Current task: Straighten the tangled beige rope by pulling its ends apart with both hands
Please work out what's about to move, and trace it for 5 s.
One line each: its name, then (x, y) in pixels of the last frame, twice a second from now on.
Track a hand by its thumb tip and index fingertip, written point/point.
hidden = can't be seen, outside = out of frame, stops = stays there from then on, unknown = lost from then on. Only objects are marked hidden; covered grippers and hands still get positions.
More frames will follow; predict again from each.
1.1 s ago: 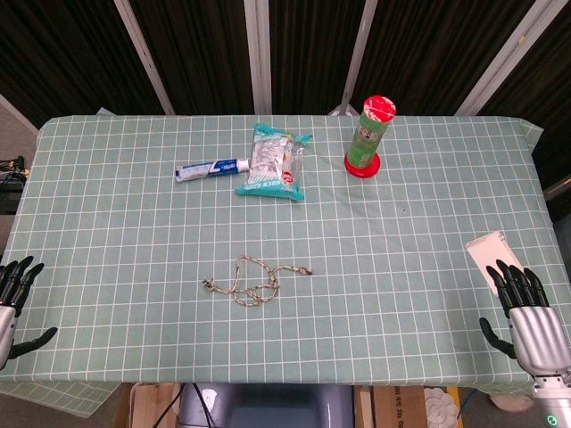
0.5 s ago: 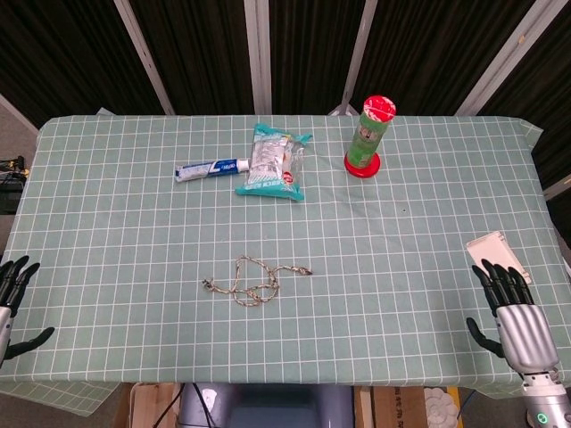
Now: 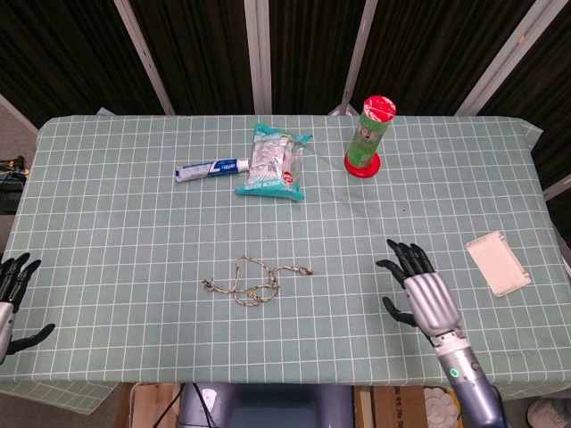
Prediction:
beige rope: (255, 282) (255, 282) (255, 282) (255, 282) (255, 282) (255, 282) (256, 282) (259, 282) (262, 282) (267, 281) (270, 280)
left hand: (54, 325)/(40, 260) (54, 323)/(39, 259) (56, 321)/(41, 256) (57, 320)/(42, 255) (57, 320)/(42, 255) (70, 317)/(59, 255) (99, 309)/(100, 255) (172, 291)/(177, 267) (203, 295)/(207, 282) (214, 292)/(216, 284) (214, 288)/(215, 283)
right hand: (385, 298)/(377, 263) (322, 283)/(315, 259) (309, 279)/(305, 262) (301, 277)/(298, 266) (295, 276)/(294, 267) (297, 275)/(297, 269) (302, 272)/(302, 267) (314, 271)/(314, 266) (323, 268)/(323, 263) (327, 267)/(327, 262) (334, 266)/(334, 261)

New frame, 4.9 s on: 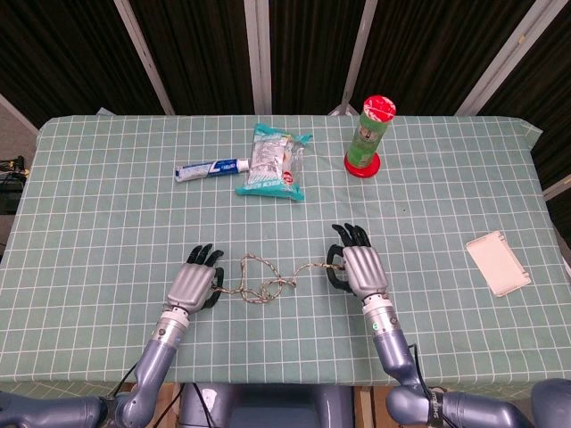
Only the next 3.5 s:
beige rope: (269, 281) (271, 276) (275, 270) (276, 268) (282, 273) (283, 270) (278, 276) (264, 283)
left hand: (219, 291)/(219, 285) (197, 279)/(198, 273) (140, 269)/(140, 263) (118, 273)/(118, 267) (118, 276)/(118, 269) (112, 278)/(112, 272) (111, 282)/(111, 271) (103, 293)/(106, 260)
right hand: (329, 268)/(329, 263) (352, 256)/(352, 251) (407, 254)/(407, 249) (432, 259)/(432, 254) (444, 264)/(446, 259) (449, 267)/(451, 262) (449, 273)/(451, 261) (453, 278)/(459, 239)

